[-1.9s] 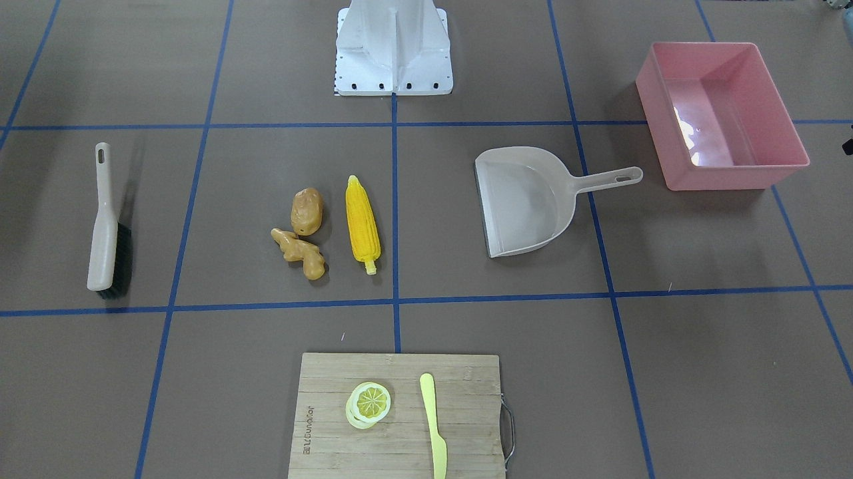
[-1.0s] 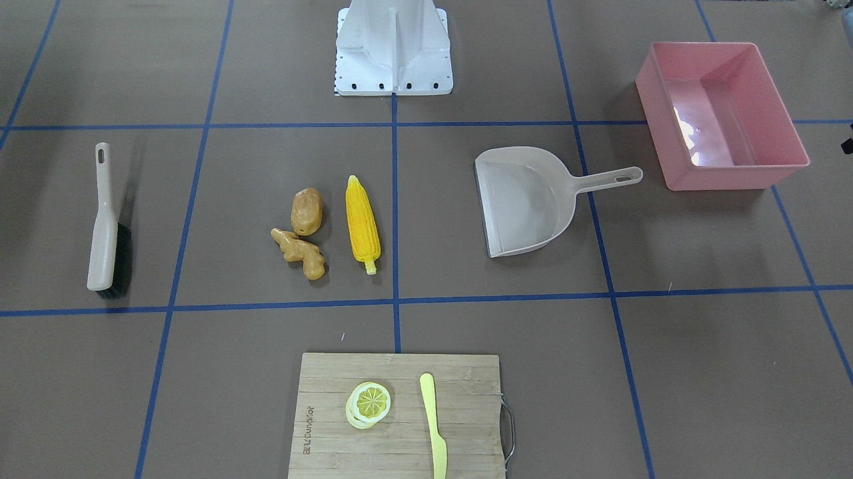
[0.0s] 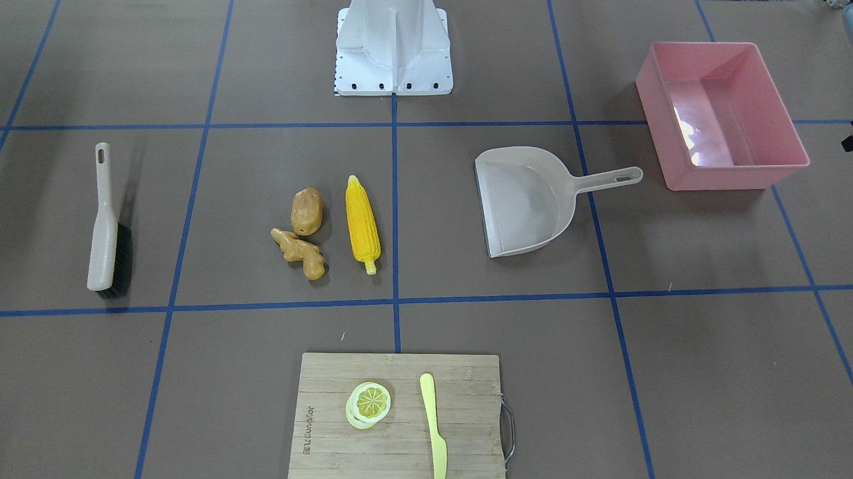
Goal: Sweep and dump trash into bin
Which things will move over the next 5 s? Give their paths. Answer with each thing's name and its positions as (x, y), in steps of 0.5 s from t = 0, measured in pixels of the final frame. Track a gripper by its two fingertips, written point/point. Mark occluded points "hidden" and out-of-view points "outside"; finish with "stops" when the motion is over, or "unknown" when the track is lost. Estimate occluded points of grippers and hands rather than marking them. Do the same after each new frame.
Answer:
robot's left gripper: outside outside outside outside/(811, 124) (842, 139)/(784, 115) (832, 154)/(774, 123) (827, 169)/(767, 129) (743, 194)/(704, 149) (669, 193)/(648, 149) (656, 193)/(638, 150) (640, 201)/(621, 158)
robot's right gripper: outside outside outside outside outside outside (66, 180)/(14, 183) (130, 167)/(80, 167) (131, 165)/(82, 163) (133, 166)/(90, 164) (124, 167)/(109, 166)

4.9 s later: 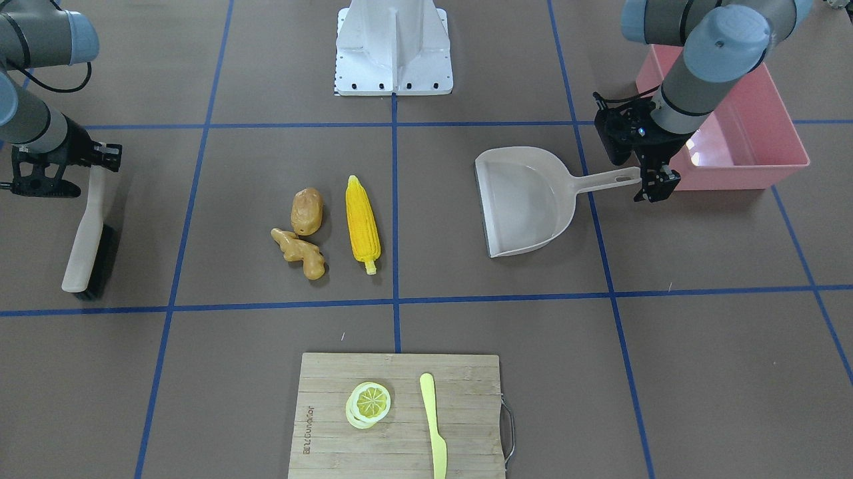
white hand brush with black bristles: (91, 237) (91, 239) (92, 240) (93, 242) (116, 237) (111, 238) (103, 239) (117, 234) (132, 229) (157, 223) (213, 218)
white dustpan: (534, 198) (534, 198) (534, 198) (534, 198) (534, 198) (537, 198) (540, 197) (503, 203) (466, 208) (436, 213) (428, 212)
robot's left gripper: (642, 198)/(623, 156) (630, 213)/(612, 173) (617, 213)/(602, 173) (614, 208)/(599, 169) (613, 209)/(600, 170) (612, 207)/(602, 178) (611, 184)/(611, 183) (578, 189)/(578, 188) (536, 201)/(536, 200) (501, 200)/(501, 199) (494, 199)/(494, 198)
robot's right gripper: (123, 167)/(108, 166) (120, 168)/(105, 168) (107, 171)/(92, 171) (115, 168)/(100, 169) (130, 162)/(115, 165) (120, 163)/(105, 166) (120, 156)/(106, 159) (117, 170)/(102, 174) (125, 158)/(112, 163) (168, 142)/(157, 147) (224, 140)/(212, 144)

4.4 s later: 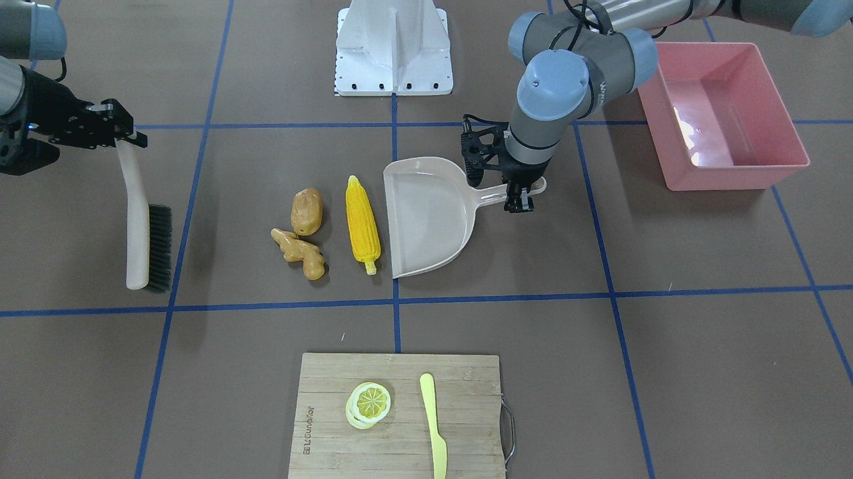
white hand brush with black bristles: (143, 225) (199, 219) (239, 219) (276, 216) (317, 207) (358, 199) (366, 198) (351, 204) (318, 217) (303, 225) (343, 214)
yellow corn cob: (363, 224) (363, 224) (363, 224) (373, 225) (392, 227) (411, 230) (415, 230) stops
brown potato: (307, 210) (307, 210) (307, 210) (325, 205) (361, 195) (396, 184) (405, 182) (407, 183) stops
ginger root: (300, 253) (300, 253) (301, 253) (314, 252) (337, 251) (361, 250) (364, 248) (364, 246) (365, 244) (370, 240) (391, 227)
robot's right gripper: (150, 144)/(139, 149) (214, 139)/(203, 143) (246, 147)/(234, 151) (266, 143)/(255, 147) (307, 129)/(296, 134) (356, 123)/(345, 129) (374, 122)/(363, 128) (346, 123)/(335, 128) (301, 143)/(290, 147) (307, 152)/(296, 156) (345, 141)/(334, 145)

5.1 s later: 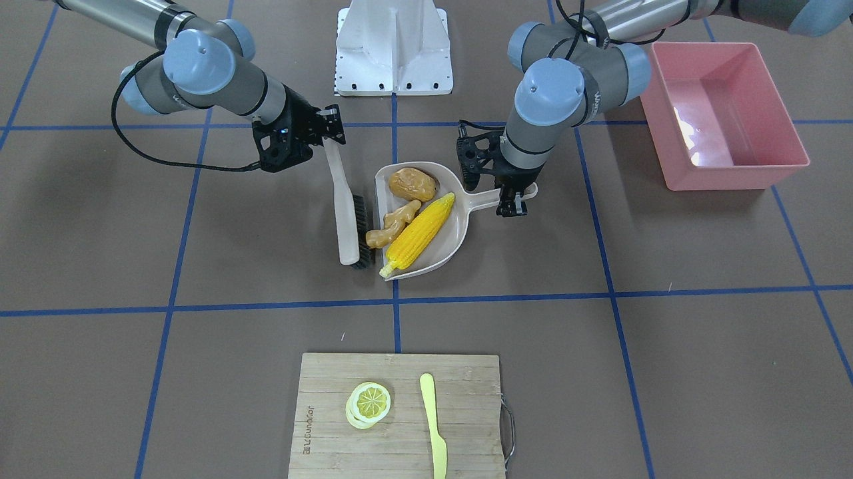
white hand brush with black bristles: (348, 213) (363, 206) (378, 198) (344, 209) (290, 226) (198, 249) (106, 272) (84, 258) (66, 243) (74, 238) (78, 238)
white dustpan: (433, 217) (434, 219) (436, 221) (435, 227) (440, 235) (472, 237) (505, 239) (602, 212) (698, 184) (766, 169) (788, 157)
yellow corn cob: (418, 234) (420, 237) (422, 240) (429, 247) (442, 254) (481, 259) (519, 263) (627, 235) (735, 207) (796, 187) (810, 168)
brown potato: (412, 184) (411, 185) (411, 186) (410, 194) (413, 201) (438, 203) (463, 205) (544, 187) (627, 171) (701, 176) (735, 172)
ginger root: (393, 225) (405, 221) (416, 216) (420, 223) (427, 231) (459, 233) (491, 235) (585, 210) (679, 186) (751, 184) (779, 175)
robot's left gripper: (499, 205)/(499, 204) (499, 205)/(499, 204) (497, 207)/(497, 206) (498, 209)/(497, 208) (498, 207)/(498, 206) (499, 204)/(499, 204) (566, 200)/(565, 199) (651, 164)/(650, 164) (711, 119)/(709, 119) (745, 97)/(743, 97) (756, 86)/(755, 86)
robot's right gripper: (350, 140)/(338, 144) (382, 130)/(370, 134) (385, 126)/(373, 130) (372, 118)/(359, 122) (304, 143)/(290, 146) (182, 182)/(167, 184) (130, 194)/(115, 195) (102, 185)/(88, 185) (94, 170)/(80, 170) (103, 167)/(89, 166) (109, 167)/(95, 166)

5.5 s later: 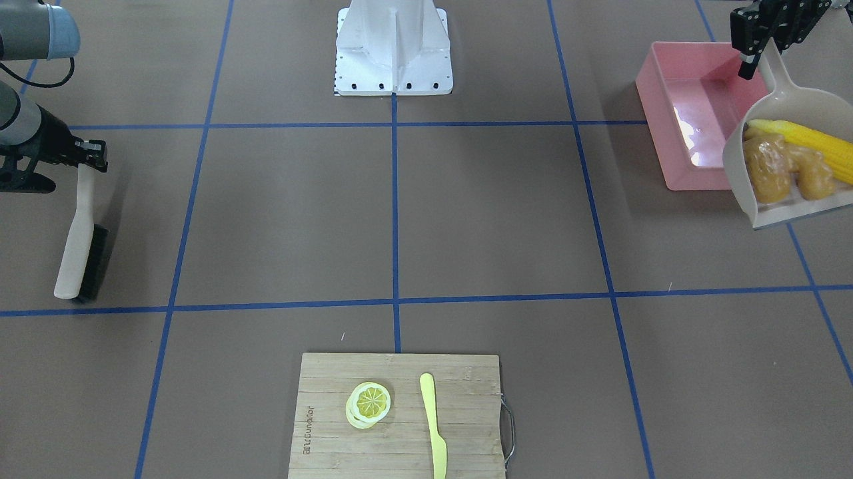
white dustpan: (808, 146) (821, 128) (833, 120) (842, 114) (844, 112) (846, 110) (841, 110) (817, 114) (796, 113) (786, 102) (784, 83)
yellow corn cob: (822, 150) (832, 131) (842, 120) (849, 113) (850, 110) (851, 108) (848, 109) (835, 121) (822, 126) (814, 118) (811, 99)
brown potato: (766, 168) (780, 149) (792, 141) (802, 135) (805, 133) (808, 131) (803, 129) (775, 128) (746, 116) (732, 96) (733, 72)
ginger root: (805, 168) (816, 149) (829, 142) (839, 137) (841, 135) (843, 133) (839, 132) (814, 135) (787, 126) (773, 110) (770, 87)
robot's left gripper: (767, 73)/(766, 73) (780, 56)/(779, 56) (797, 47)/(797, 47) (812, 53)/(811, 53) (826, 55)/(825, 55) (823, 51)/(822, 51) (815, 48)/(814, 48) (801, 49)/(800, 49) (796, 47)/(795, 47) (801, 50)/(800, 50) (813, 34)/(812, 34)
robot's right gripper: (111, 168)/(97, 168) (111, 169)/(97, 168) (116, 169)/(90, 168) (118, 169)/(70, 168) (26, 193)/outside outside outside outside outside stops

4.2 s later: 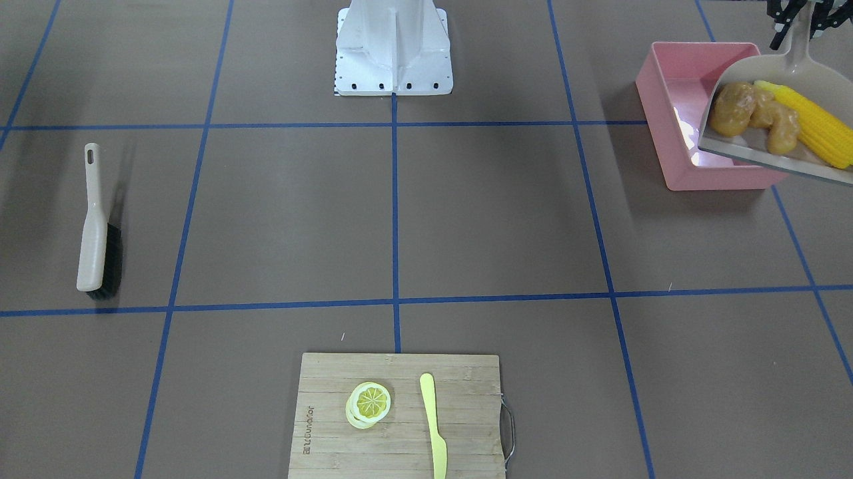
white dustpan: (786, 112) (785, 93) (783, 74) (779, 59) (774, 49) (768, 38) (759, 35) (749, 38) (738, 41) (731, 33) (728, 20)
yellow corn cob: (816, 128) (812, 109) (809, 90) (803, 75) (795, 64) (786, 53) (776, 49) (764, 52) (752, 54) (744, 46) (741, 33)
brown potato: (732, 109) (732, 85) (733, 60) (732, 43) (730, 31) (729, 19) (724, 14) (716, 16) stops
ginger root: (774, 121) (772, 99) (769, 77) (765, 60) (760, 49) (755, 37) (748, 34) (737, 37) (727, 41) (713, 67) (704, 86)
robot's left gripper: (797, 48)/(796, 48) (808, 44)/(807, 44) (810, 26)/(809, 26) (817, 8)/(816, 8) outside outside outside outside outside outside outside

